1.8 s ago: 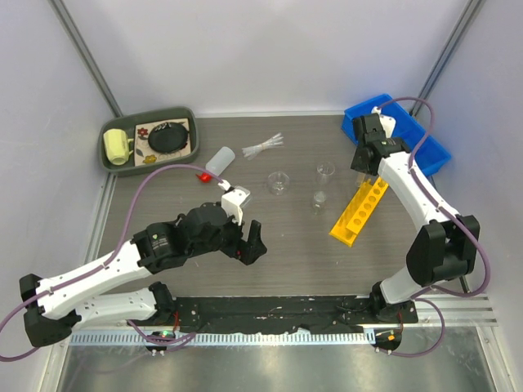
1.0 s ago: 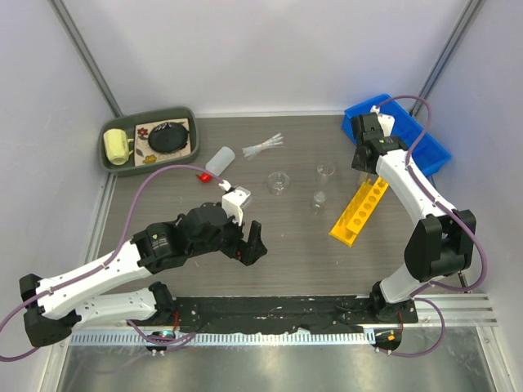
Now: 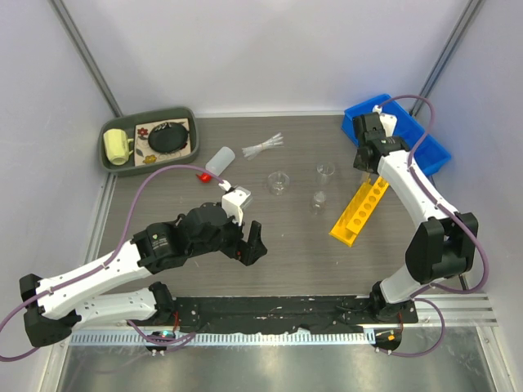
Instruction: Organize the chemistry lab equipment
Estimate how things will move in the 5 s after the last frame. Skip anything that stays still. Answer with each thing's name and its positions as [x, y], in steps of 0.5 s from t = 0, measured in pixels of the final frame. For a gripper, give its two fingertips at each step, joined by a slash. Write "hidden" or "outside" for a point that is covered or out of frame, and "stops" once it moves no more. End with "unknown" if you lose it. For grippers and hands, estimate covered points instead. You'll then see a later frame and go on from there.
clear test tube: [365, 175] [364, 179] [364, 187] stops
robot's left gripper: [244, 235]/[266, 249] [244, 235]/[266, 249] [244, 235]/[266, 250] [245, 236]/[267, 250] [243, 234]/[267, 248] [237, 209]/[265, 221] [229, 218]/[256, 231] [228, 224]/[254, 239] [233, 233]/[257, 247] stops
robot's right gripper: [366, 167]/[372, 169] [365, 172]/[371, 174] [363, 179]/[369, 181] [360, 183]/[369, 186] [357, 177]/[376, 182] [349, 116]/[373, 125] [375, 97]/[394, 111] [392, 113]/[410, 127] [385, 136]/[401, 148] [384, 145]/[393, 150] [386, 147]/[386, 147]

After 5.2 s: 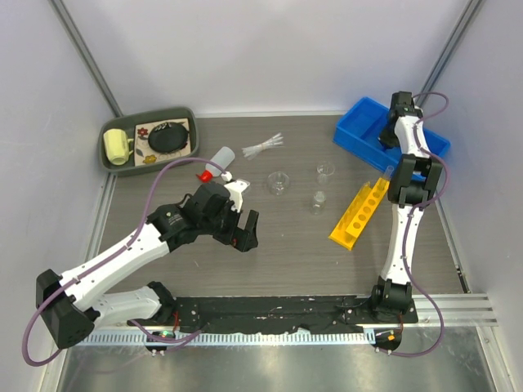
blue compartment tray: [391, 138] [397, 124] [386, 92] [330, 83] [263, 106] [213, 164] [194, 202] [191, 214] [190, 219] stops
robot's left gripper: [232, 231]/[257, 243] [232, 231]/[256, 243] [231, 230]/[255, 242] [211, 216]/[238, 226] [122, 202]/[148, 209] [109, 217]/[131, 225] [114, 220]/[136, 230] [128, 223]/[151, 234] [133, 223]/[157, 234] [160, 202]/[188, 211] [207, 157]/[240, 165]
robot's right gripper: [386, 147]/[386, 148] [390, 133]/[390, 133] [383, 101]/[383, 101] [325, 66]/[325, 66] [263, 107]/[263, 107] [212, 169]/[212, 169] [197, 207]/[197, 207] [193, 218]/[194, 218] [187, 224]/[196, 223] [175, 204]/[197, 201] [249, 108]/[278, 113]

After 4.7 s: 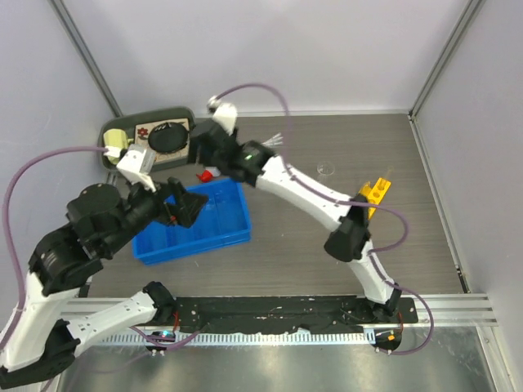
wash bottle with red cap: [217, 163] [217, 163] [217, 163] [217, 163] [217, 163] [218, 163] [217, 152] [209, 133] [207, 153] [223, 198] [225, 211]
robot's left gripper: [179, 186]/[209, 195] [209, 137]/[240, 139] [204, 136]/[229, 134] [202, 151]/[226, 151] [207, 164]/[230, 167] [208, 170]/[227, 173] [208, 169]/[222, 171] [199, 125]/[215, 126] [201, 163]/[218, 160] [211, 207]/[229, 204] [213, 220]/[230, 215]
robot's right gripper: [193, 151]/[217, 152] [269, 115]/[301, 118] [296, 156]/[326, 158] [289, 176]/[318, 176] [282, 188]/[310, 186] [284, 194]/[312, 191] [280, 201]/[308, 197] [284, 201]/[311, 198] [285, 207]/[313, 204] [273, 233]/[300, 227] [266, 245]/[294, 237]

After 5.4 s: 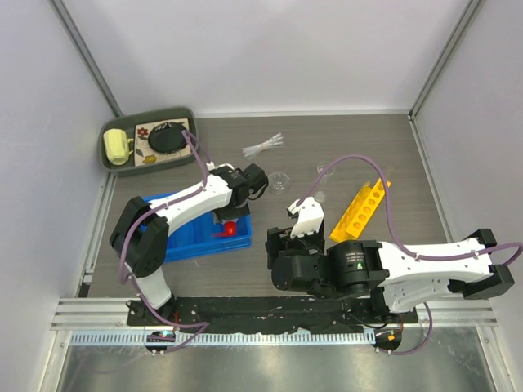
bundle of plastic pipettes: [263, 147] [263, 147] [263, 147] [263, 147] [263, 147] [263, 147] [263, 147] [261, 147] [258, 146] [234, 123] [211, 180]
robot's left gripper: [219, 221]/[235, 216] [221, 217]/[242, 212] [219, 214]/[245, 208] [227, 151]/[259, 150] [237, 130]/[262, 137] [247, 137]/[267, 150] [249, 147]/[267, 161] [252, 151]/[263, 159] [251, 155]/[255, 157] [232, 134]/[237, 134] [208, 193]/[212, 192]
robot's right gripper: [268, 243]/[296, 236] [269, 243]/[298, 236] [265, 244]/[294, 236] [272, 224]/[303, 218] [272, 230]/[303, 221] [259, 233]/[289, 224] [257, 232]/[286, 222] [256, 230]/[285, 221] [257, 232]/[285, 223] [261, 238]/[288, 229] [269, 234]/[297, 226]

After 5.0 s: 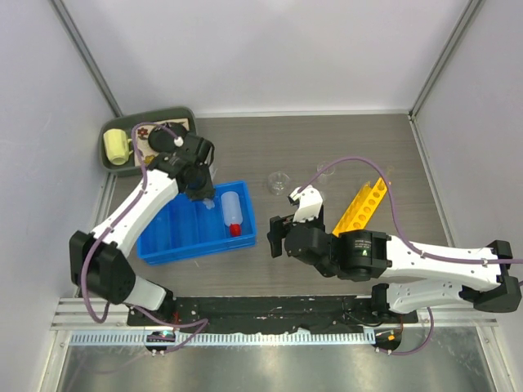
bundle of plastic pipettes: [209, 187] [206, 206] [206, 214] [207, 219] [210, 220] stops
robot's left gripper: [206, 198]/[211, 197] [203, 220]/[207, 218] [205, 223]/[210, 221] [205, 231]/[208, 230] [205, 234]/[220, 228] [206, 209]/[225, 204] [178, 204]/[199, 201] [153, 218]/[178, 214] [155, 221]/[177, 213] [152, 226]/[172, 214] [157, 228]/[170, 220]
robot's right gripper: [269, 235]/[297, 226] [264, 243]/[291, 234] [261, 247]/[288, 238] [257, 254]/[283, 243] [256, 254]/[282, 244] [261, 217]/[290, 212] [267, 190]/[292, 188] [266, 180]/[290, 179] [271, 179]/[286, 177] [277, 176]/[283, 176] [280, 178]/[286, 178]

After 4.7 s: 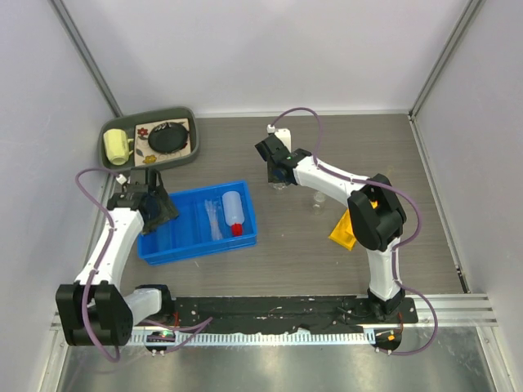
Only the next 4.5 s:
blue compartment tray: [197, 222] [197, 222] [202, 216] [218, 211] [239, 208] [248, 206] stops
wash bottle with red cap: [233, 213] [234, 212] [236, 198] [248, 193] [269, 192] [279, 191] stops
bundle of plastic pipettes: [213, 220] [213, 220] [216, 210] [231, 205] [253, 202] [263, 201] stops
round glass dish: [279, 180] [283, 177] [279, 176] [280, 181] [280, 190] [275, 192] [262, 196] [243, 205] [227, 213] [218, 222]
robot's left gripper: [155, 229]/[173, 218] [161, 229]/[171, 223] [172, 225]/[172, 225] [193, 221]/[194, 221] [215, 214]/[215, 214] [227, 218]/[235, 215] [217, 203]/[231, 198] [187, 201]/[205, 197] [157, 206]/[178, 201] [149, 217]/[170, 212]
robot's right gripper: [277, 176]/[283, 176] [282, 172]/[289, 172] [278, 171]/[286, 170] [281, 181]/[289, 179] [282, 186]/[290, 185] [279, 188]/[287, 186] [263, 191]/[270, 188] [235, 200]/[241, 195] [226, 212]/[231, 206] [214, 218]/[217, 212]

